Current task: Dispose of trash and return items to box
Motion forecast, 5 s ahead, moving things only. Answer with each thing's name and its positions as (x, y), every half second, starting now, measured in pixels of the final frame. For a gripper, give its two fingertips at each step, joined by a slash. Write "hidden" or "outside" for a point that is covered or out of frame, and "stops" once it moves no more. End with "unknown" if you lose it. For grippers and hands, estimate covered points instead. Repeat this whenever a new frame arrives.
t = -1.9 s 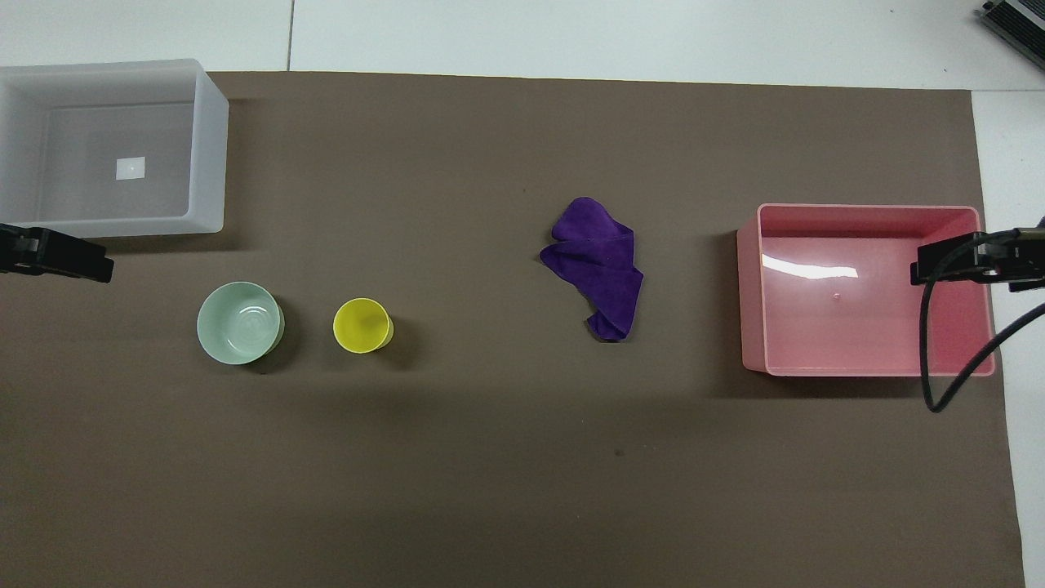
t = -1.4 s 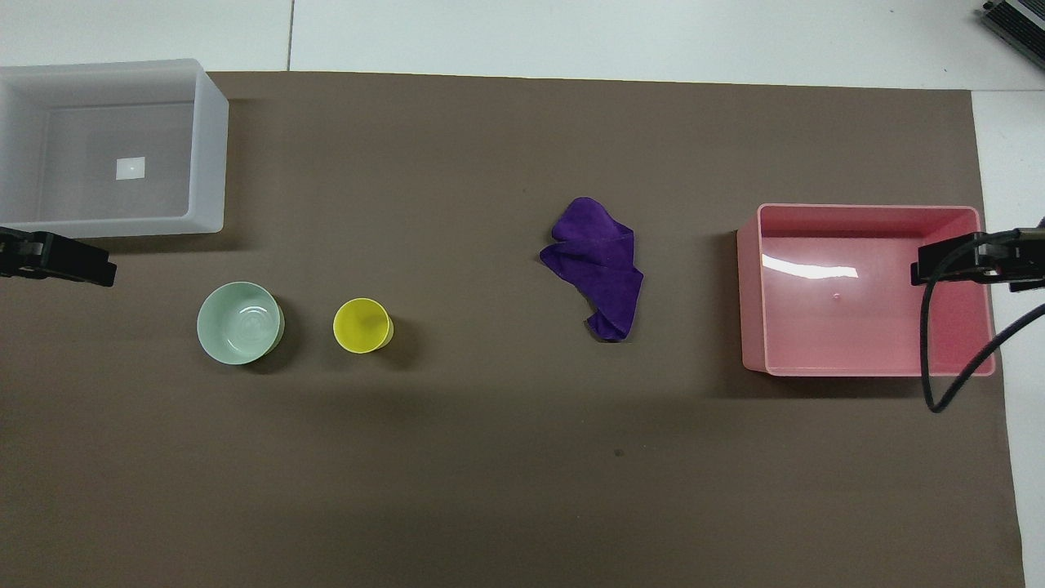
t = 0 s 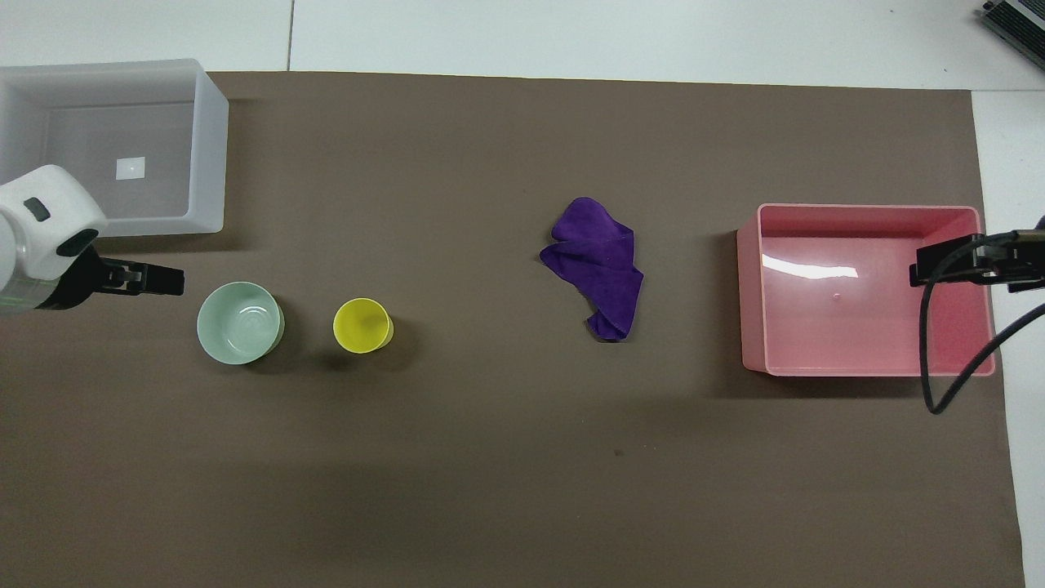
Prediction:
pale green bowl: (240, 323) (240, 323) (240, 323) (246, 323) (236, 308) (185, 255) (121, 182) (94, 140) (107, 136) (120, 142) (120, 146)
robot's left gripper: (178, 284)/(103, 279) (227, 307)/(164, 303) (242, 318)/(183, 315) (229, 320)/(208, 319) (212, 311)/(210, 311) (139, 252)/(137, 252) (73, 178)/(70, 179) (49, 140)/(46, 140) (63, 140)/(61, 140) (88, 152)/(86, 152) (91, 147)/(76, 150)
robot's right gripper: (1011, 281)/(918, 276) (1006, 282)/(913, 278) (981, 282)/(890, 280) (911, 267)/(829, 269) (819, 250)/(745, 257) (730, 245)/(663, 253) (678, 245)/(616, 255) (635, 249)/(578, 260) (613, 247)/(560, 264) (609, 247)/(572, 261) (594, 254)/(589, 256)

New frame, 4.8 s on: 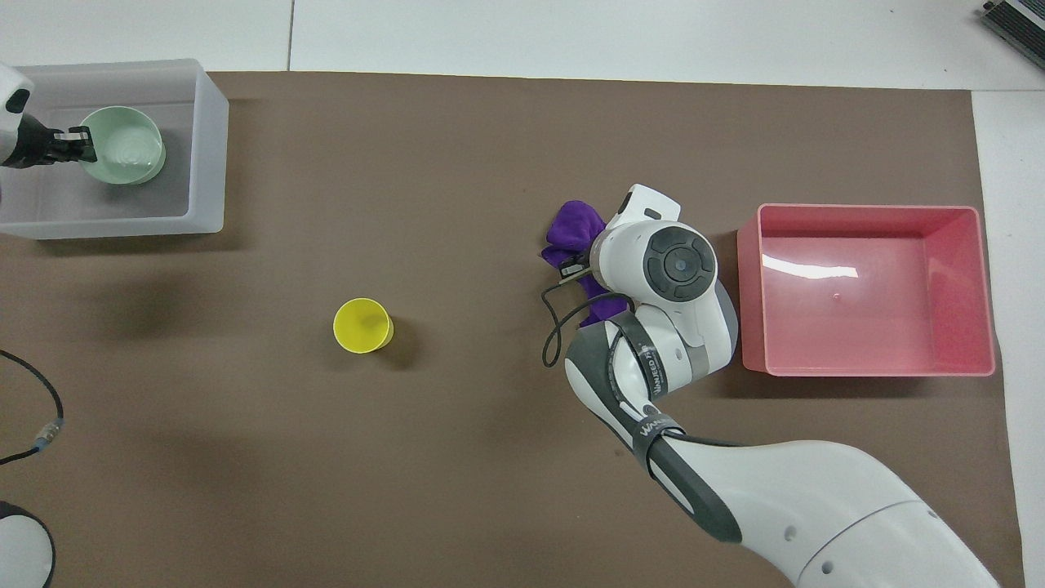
yellow cup: (364, 327) (364, 327) (364, 327) (364, 327) (364, 327) (364, 327) (360, 324) (329, 292) (237, 216) (142, 155) (83, 128)
purple cloth: (594, 268) (599, 261) (618, 252) (679, 245) (765, 240) (856, 248) (871, 255) (850, 277) (834, 292) (825, 297) (821, 297)
robot's left gripper: (88, 154)/(85, 154) (94, 126)/(53, 133) (129, 138)/(62, 142) (240, 225)/(174, 224) (322, 275)/(261, 267) (362, 316)/(304, 303) (344, 318)/(334, 315) (329, 299)/(327, 298) (212, 214)/(209, 214) (100, 154)/(98, 155) (53, 130)/(51, 131)
robot's right gripper: (598, 251)/(582, 257) (600, 248)/(595, 249) (629, 238)/(623, 238) (690, 230)/(684, 229) (771, 220)/(764, 220) (874, 223)/(867, 223) (885, 236)/(878, 236) (855, 270)/(850, 270) (845, 282)/(839, 283) (856, 278)/(826, 279) (846, 267)/(784, 263)

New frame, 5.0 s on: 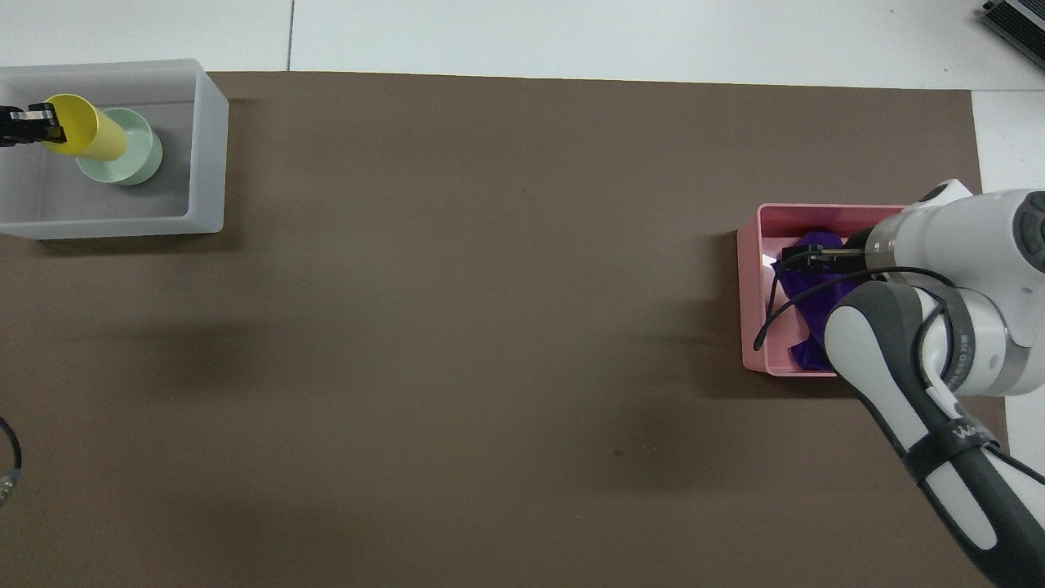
yellow cup: (83, 127) (87, 137) (106, 152) stops
robot's left gripper: (54, 131)/(52, 132) (59, 141)/(57, 141) (84, 157)/(82, 157) (101, 154)/(76, 158) (117, 128)/(50, 123) (168, 162)/(92, 157) (154, 206)/(64, 200) (118, 239)/(19, 232) (124, 257)/(27, 250) (119, 257)/(22, 250) (108, 256)/(12, 253)
robot's right gripper: (847, 267)/(786, 262) (890, 262)/(819, 256) (950, 265)/(869, 258) (983, 277)/(896, 270) (995, 274)/(906, 271) (1011, 280)/(919, 276) stops

